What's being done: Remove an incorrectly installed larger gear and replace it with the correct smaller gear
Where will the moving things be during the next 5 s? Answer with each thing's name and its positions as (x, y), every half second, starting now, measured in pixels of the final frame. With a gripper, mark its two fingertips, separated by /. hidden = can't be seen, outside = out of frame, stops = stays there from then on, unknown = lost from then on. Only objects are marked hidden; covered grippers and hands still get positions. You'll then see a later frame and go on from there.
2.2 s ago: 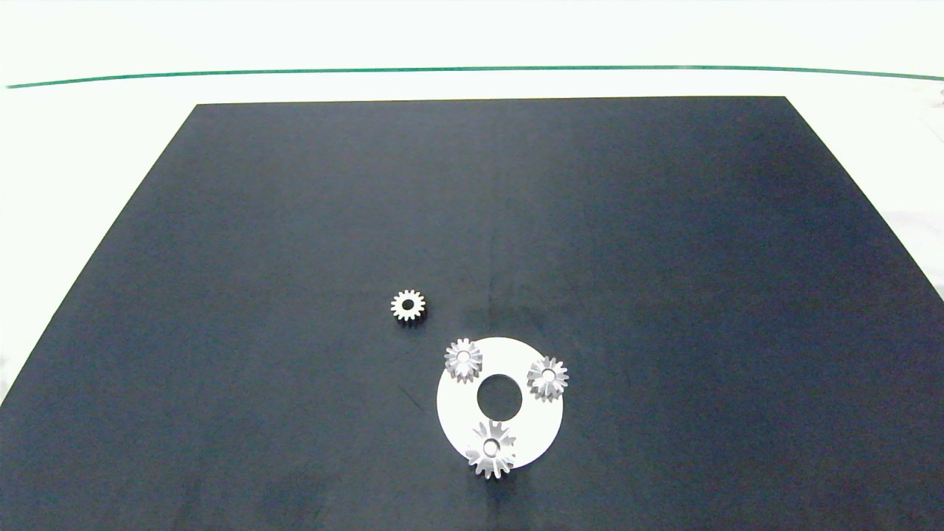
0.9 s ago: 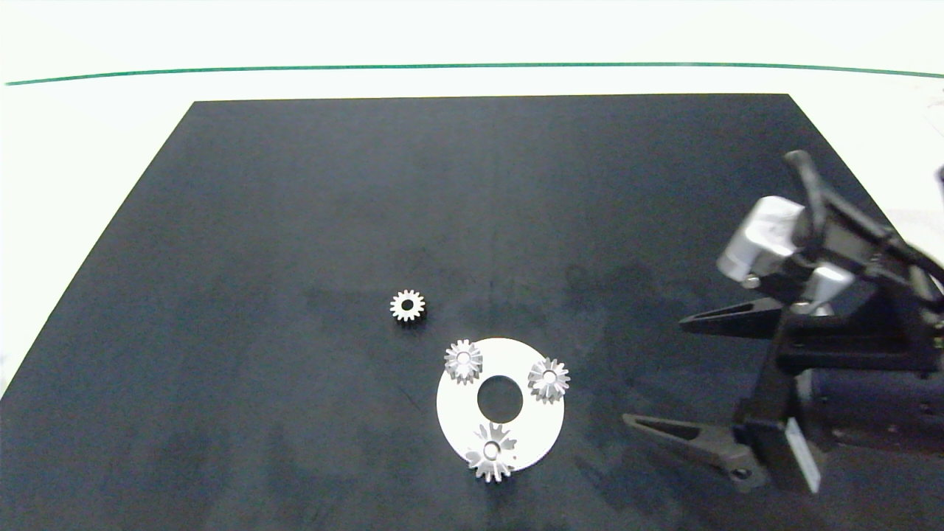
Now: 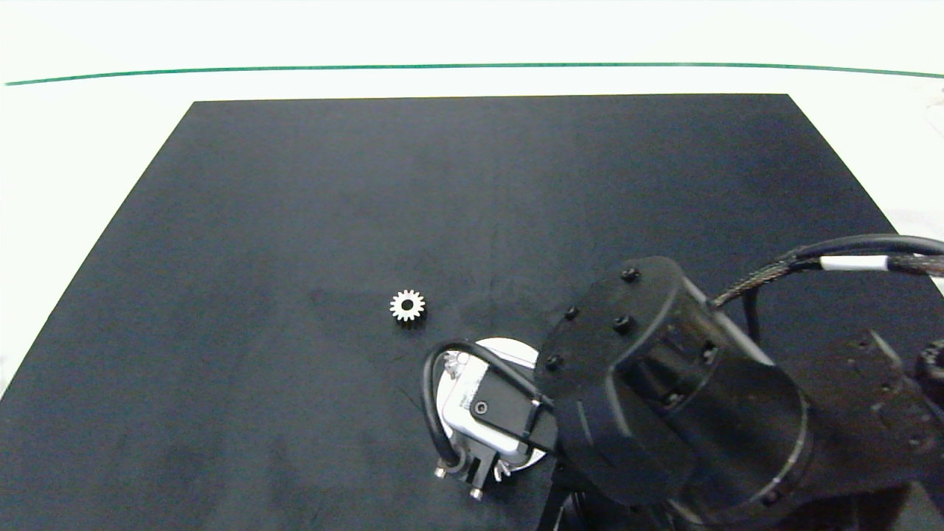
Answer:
large silver gear: (491, 451) hidden hidden hidden hidden hidden hidden hidden hidden hidden (546, 445)
robot's right gripper: (503, 527)/(552, 397) (453, 515)/(503, 399) (475, 491)/(520, 387) (472, 505)/(514, 401) (477, 502)/(514, 407) (478, 492)/(510, 415) (476, 481)/(502, 419) (483, 470)/(502, 425) (488, 462)/(501, 431) (488, 458)/(501, 426) (520, 443)/(535, 410)

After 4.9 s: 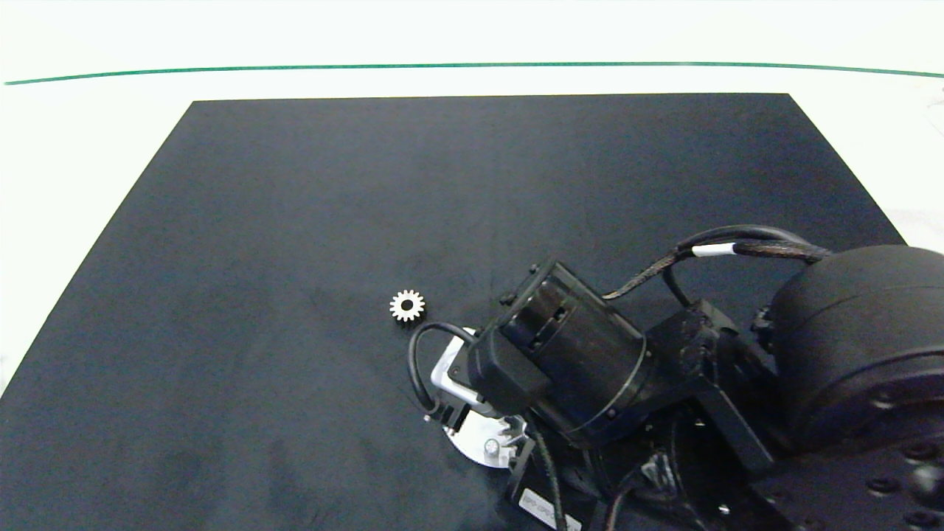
large silver gear: (531, 440) (639, 477) (673, 485) (666, 488) stops
robot's left gripper: outside outside outside outside outside outside/(43, 223) (243, 171)/(336, 196) (332, 242)/(408, 276) (354, 261)/(426, 293) (367, 276)/(439, 307) (370, 282)/(440, 314)
robot's right gripper: (511, 443)/(526, 410) (617, 486)/(631, 450) (657, 493)/(673, 463) outside/(690, 444) (660, 521)/(716, 431) (760, 455)/(830, 357) (873, 403)/outside (897, 400)/outside (904, 401)/outside stops

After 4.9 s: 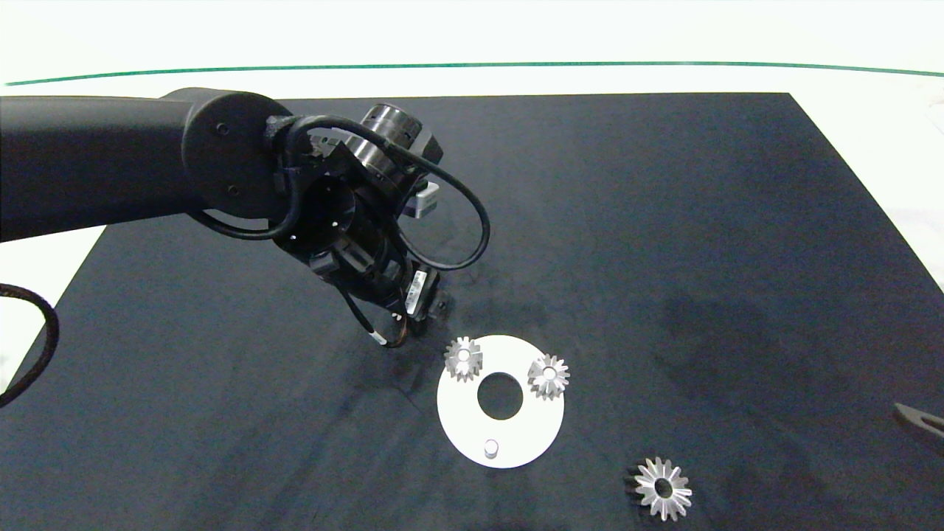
small silver gear: (407, 307) (407, 307) hidden hidden hidden hidden hidden hidden (410, 341) hidden hidden
robot's left gripper: (370, 282)/(440, 313) (373, 281)/(443, 311) (381, 296)/(439, 322) (387, 298)/(435, 319) (392, 300)/(429, 317) (398, 303)/(424, 315) (401, 308)/(417, 316) (395, 289)/(405, 293) (405, 338)/(418, 345) (441, 407)/(455, 420) (510, 424)/(523, 438)
robot's right gripper: (906, 400)/outside (905, 401)/outside (898, 404)/outside (893, 405)/outside (891, 406)/outside (889, 406)/outside (891, 407)/outside (895, 405)/outside outside outside outside

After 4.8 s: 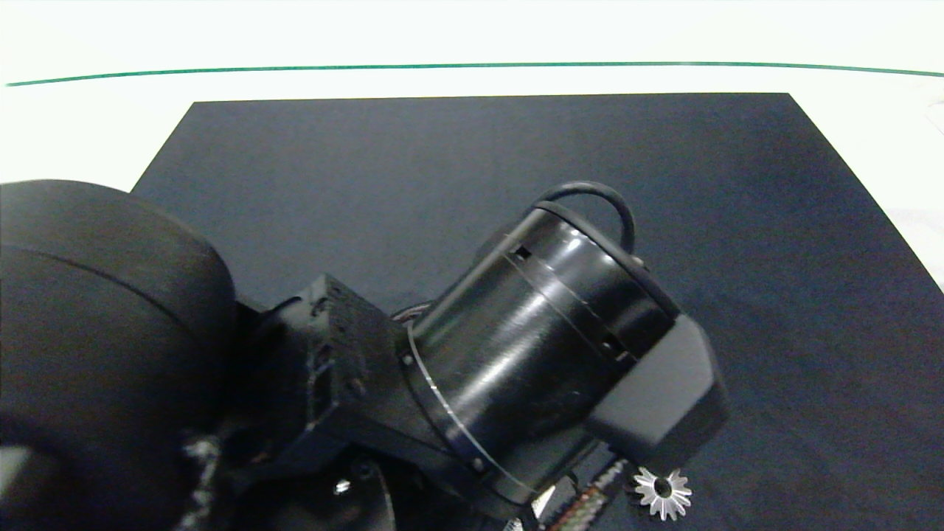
robot's left gripper: (493, 419)/(507, 433) (499, 447)/(511, 461) (498, 448)/(509, 461) (481, 431)/(491, 443) (484, 438)/(495, 451) (484, 439)/(494, 451) (488, 442)/(498, 455) (486, 442)/(496, 454) (457, 410)/(529, 497) (434, 384)/(511, 468) (276, 358)/(373, 419)

